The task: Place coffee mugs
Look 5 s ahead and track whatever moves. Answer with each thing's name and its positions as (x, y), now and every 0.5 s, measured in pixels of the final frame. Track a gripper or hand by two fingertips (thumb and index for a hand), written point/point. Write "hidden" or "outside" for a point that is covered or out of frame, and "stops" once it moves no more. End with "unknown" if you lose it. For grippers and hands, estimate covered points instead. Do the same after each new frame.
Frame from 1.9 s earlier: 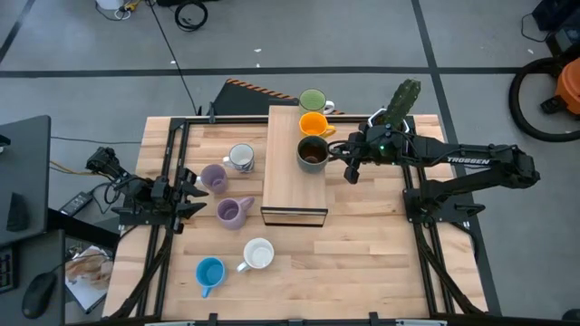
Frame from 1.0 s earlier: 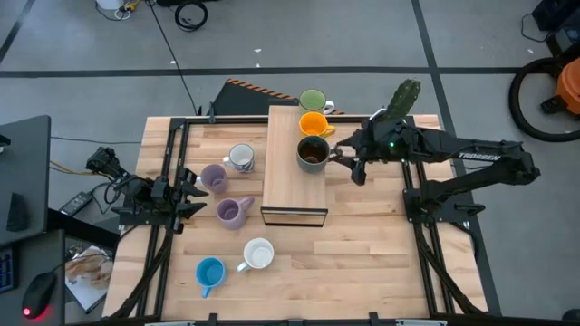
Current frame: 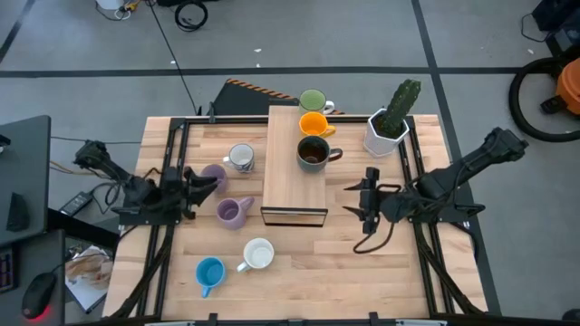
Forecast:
lavender mug with white handle: (214, 179) (214, 179) (214, 179) (214, 179) (214, 179) (214, 179) (215, 179) (217, 179) (224, 179) stops
robot's left gripper: (217, 179)/(216, 185) (233, 189)/(234, 196) (211, 185)/(216, 191) (194, 180)/(199, 186) (195, 183)/(200, 189) (193, 186)/(197, 192) (190, 180)/(195, 186) (202, 181)/(206, 186) (209, 185)/(213, 191) (215, 183)/(220, 189) (217, 182)/(222, 187)
robot's right gripper: (343, 206)/(345, 190) (347, 206)/(348, 190) (345, 203)/(348, 188) (344, 206)/(347, 191) (342, 206)/(343, 191) (342, 208)/(344, 193) (342, 211)/(342, 197) (341, 214)/(342, 199) stops

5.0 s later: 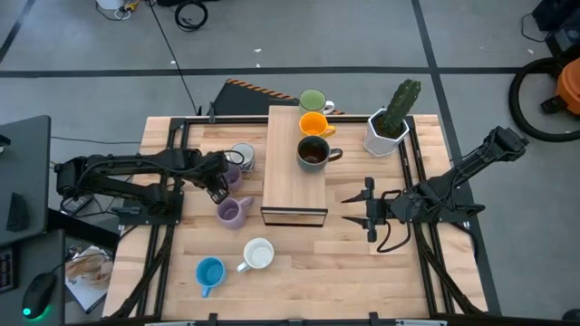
lavender mug with white handle: (228, 177) (228, 177) (228, 177) (229, 177) (235, 177) (238, 176) (250, 172) (263, 167) (268, 158) (268, 137) (270, 121)
robot's left gripper: (217, 182)/(222, 187) (219, 182)/(221, 184) (219, 183)/(221, 185) (219, 183)/(220, 185) (224, 180)/(225, 183) (226, 181)/(227, 184) (232, 168)/(234, 172) (248, 167)/(249, 171) (254, 158)/(254, 162) (253, 137)/(253, 141) (258, 119)/(258, 123)

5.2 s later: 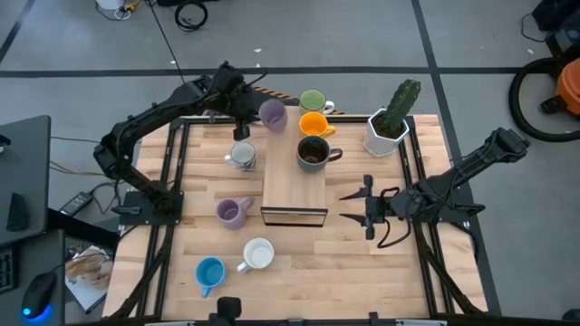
lavender mug with white handle: (272, 116) (275, 112) (277, 108) stops
human hand: outside outside (210, 323)/(219, 311) (210, 323)/(223, 304) (211, 321)/(224, 301) (212, 318)/(226, 297) (209, 320)/(220, 297) (205, 324)/(208, 312) outside outside outside
robot's left gripper: (259, 115)/(259, 119) (264, 111)/(264, 115) (264, 108)/(264, 111) (264, 105)/(265, 111) (264, 102)/(264, 108) (267, 96)/(267, 102) (262, 94)/(263, 100) (254, 98)/(256, 103) (227, 138)/(229, 143) (224, 150)/(228, 159) (230, 152)/(233, 161)

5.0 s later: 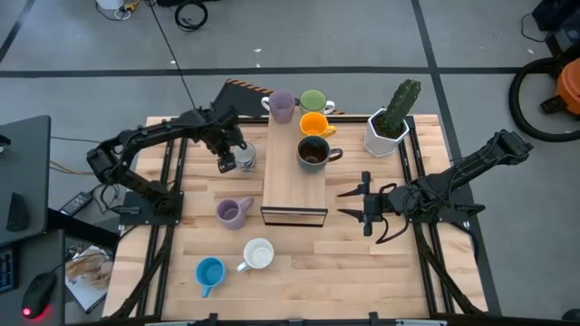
white mug with blue pattern: (242, 156) (244, 156) (247, 153) (249, 143) (254, 124) (266, 122) (275, 127) (279, 128) stops
robot's left gripper: (230, 152)/(233, 161) (233, 155)/(236, 162) (239, 155)/(239, 158) (244, 147)/(244, 150) (239, 123)/(240, 127) (255, 128)/(255, 132) (265, 128)/(266, 132) (268, 125)/(268, 132) (266, 121)/(267, 128) (266, 124)/(267, 131) (262, 115)/(264, 127)

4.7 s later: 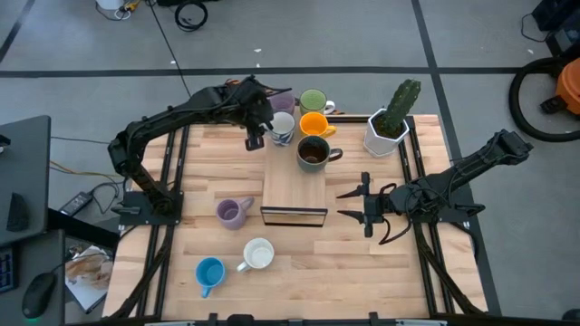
blue mug: (210, 274) (210, 274) (210, 274) (210, 274) (210, 274) (210, 274) (210, 274) (211, 274) (211, 265) (211, 250) (223, 220)
robot's left gripper: (265, 121)/(267, 130) (257, 116)/(259, 128) (242, 174)/(246, 185) (225, 231)/(232, 242) (199, 288)/(211, 294) (200, 299)/(213, 302) (193, 298)/(205, 302) (198, 291)/(210, 294) (203, 281)/(206, 282) (193, 269)/(196, 271) (212, 230)/(215, 233)
robot's right gripper: (337, 211)/(336, 198) (337, 211)/(337, 198) (337, 211)/(337, 198) (337, 211)/(337, 198) (335, 205)/(335, 192) (332, 201)/(331, 187) stops

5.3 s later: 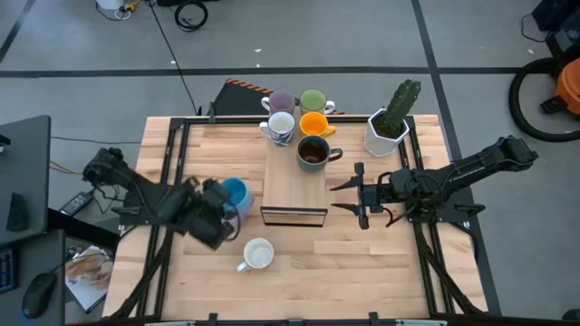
blue mug: (236, 196) (254, 171) (269, 158) (274, 156) (278, 155) stops
robot's left gripper: (220, 204)/(222, 208) (241, 171)/(242, 175) (255, 153)/(255, 157) (260, 157)/(261, 160) (266, 150)/(266, 157) (262, 143)/(263, 152) (258, 145)/(258, 154) (241, 182)/(243, 191) (236, 193)/(238, 202) (244, 197)/(246, 203) (244, 195)/(246, 202)
robot's right gripper: (331, 204)/(329, 191) (334, 217)/(332, 203) (347, 245)/(342, 232) (345, 241)/(341, 228) (345, 241)/(340, 228) (345, 241)/(340, 228) (345, 241)/(340, 228) (344, 241)/(340, 228) (340, 234)/(337, 221) stops

